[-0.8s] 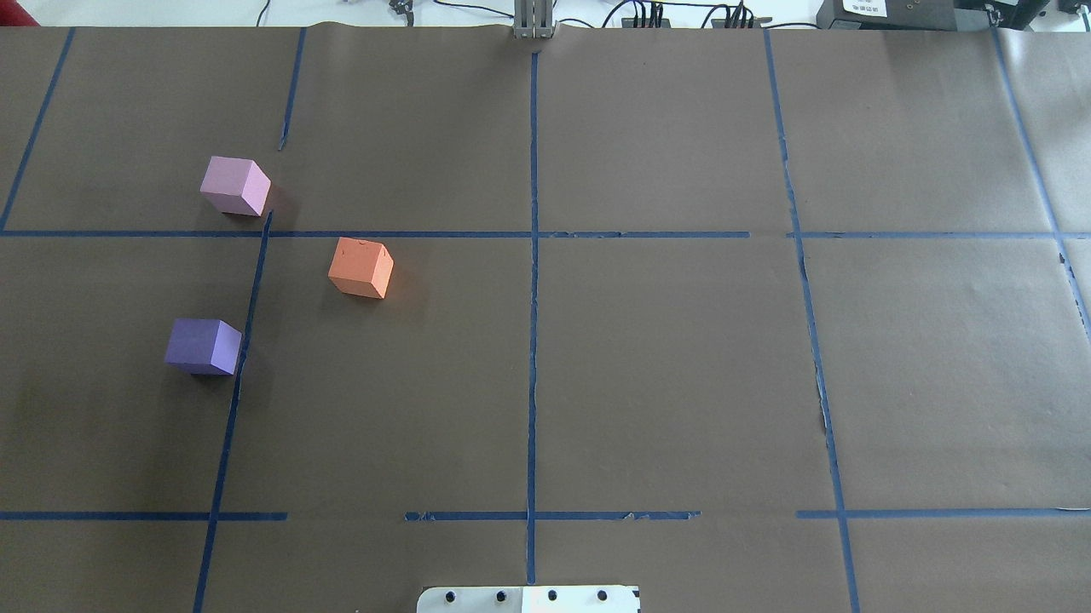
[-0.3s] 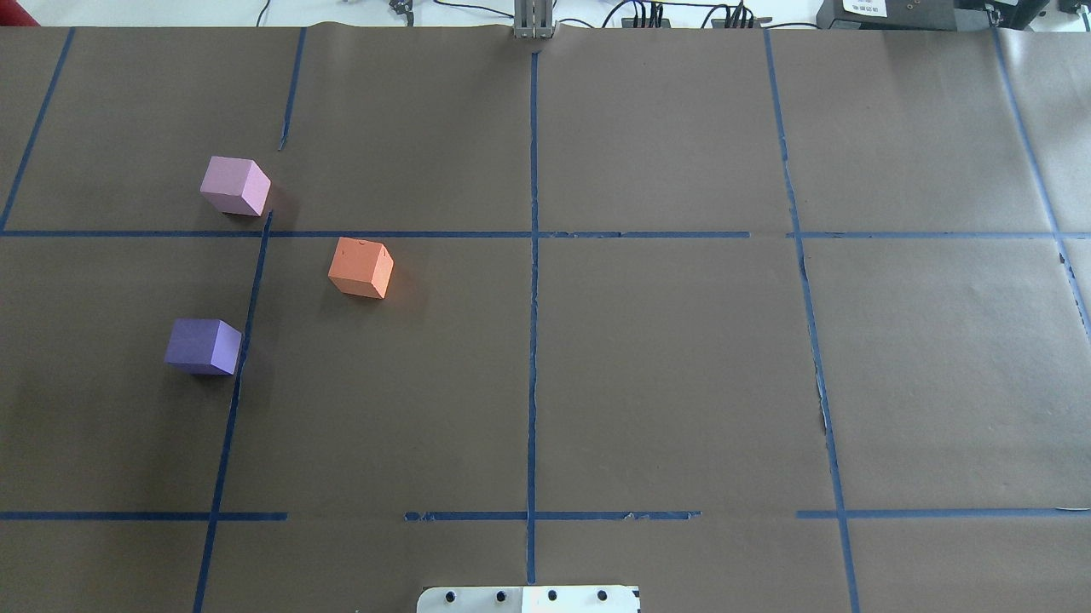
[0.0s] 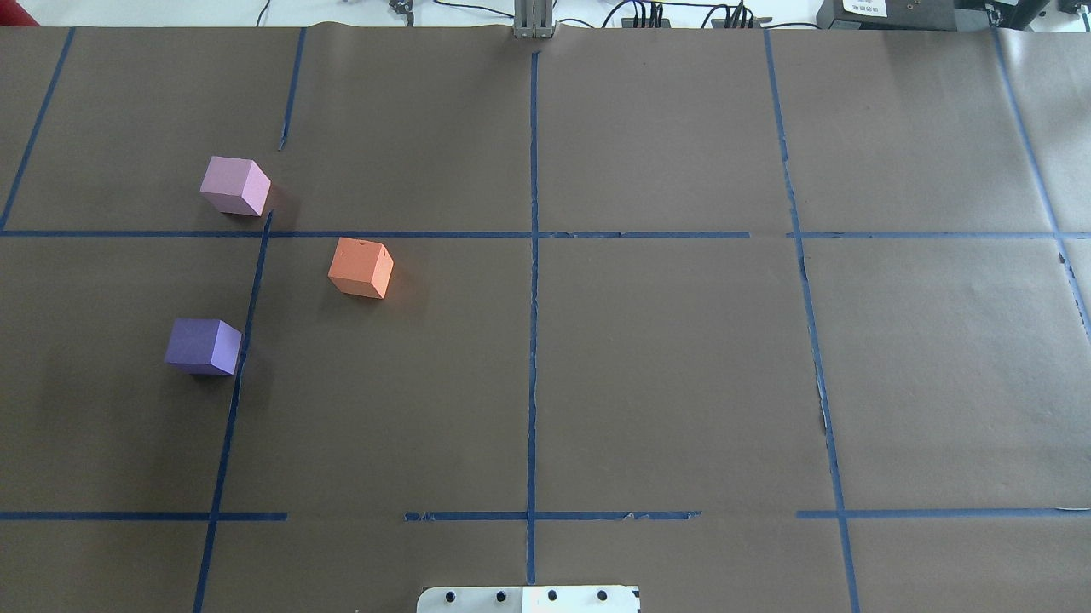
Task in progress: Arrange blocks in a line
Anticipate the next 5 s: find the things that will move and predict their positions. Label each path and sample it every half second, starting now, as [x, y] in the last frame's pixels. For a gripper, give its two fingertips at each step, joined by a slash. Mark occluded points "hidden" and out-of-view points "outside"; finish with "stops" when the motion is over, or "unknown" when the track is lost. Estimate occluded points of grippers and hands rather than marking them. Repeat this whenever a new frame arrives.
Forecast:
orange block: [360, 267] [360, 267] [360, 267] [360, 267] [360, 267] [360, 267] [354, 266] [289, 251] [247, 255] [216, 264] [216, 266]
robot's left gripper: outside outside/[22, 183] [209, 180]/[273, 182] [300, 235]/[363, 236] [312, 257]/[374, 259] [322, 273]/[381, 275] [337, 284]/[381, 286] [285, 264]/[321, 264] [198, 275]/[235, 275] [191, 280]/[234, 279] [160, 253]/[223, 251]

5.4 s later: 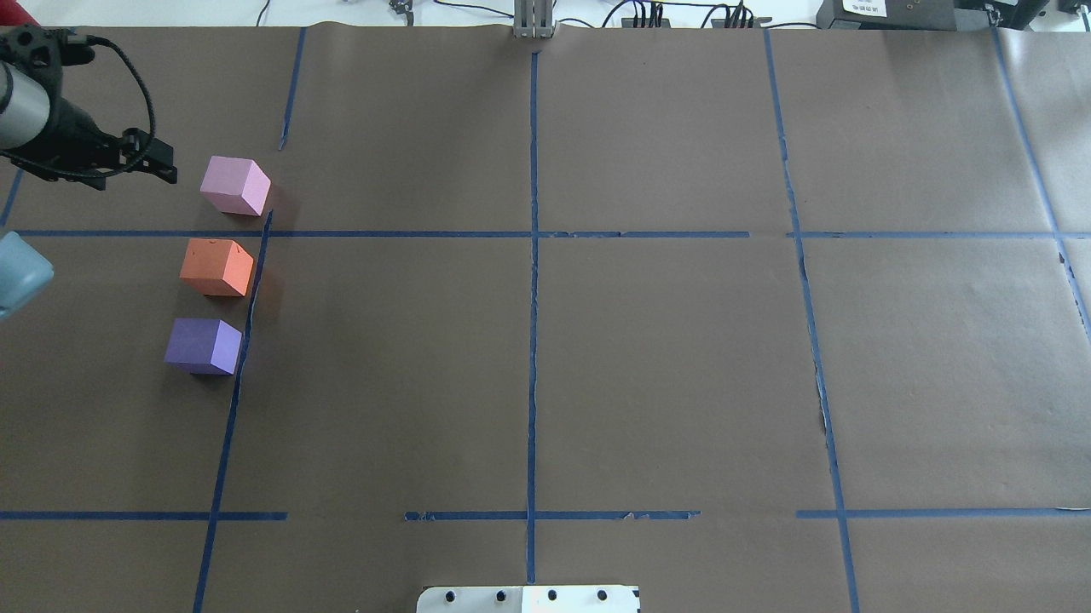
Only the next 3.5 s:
robot's left gripper: [105, 187]/[172, 183] outside outside outside outside outside stops

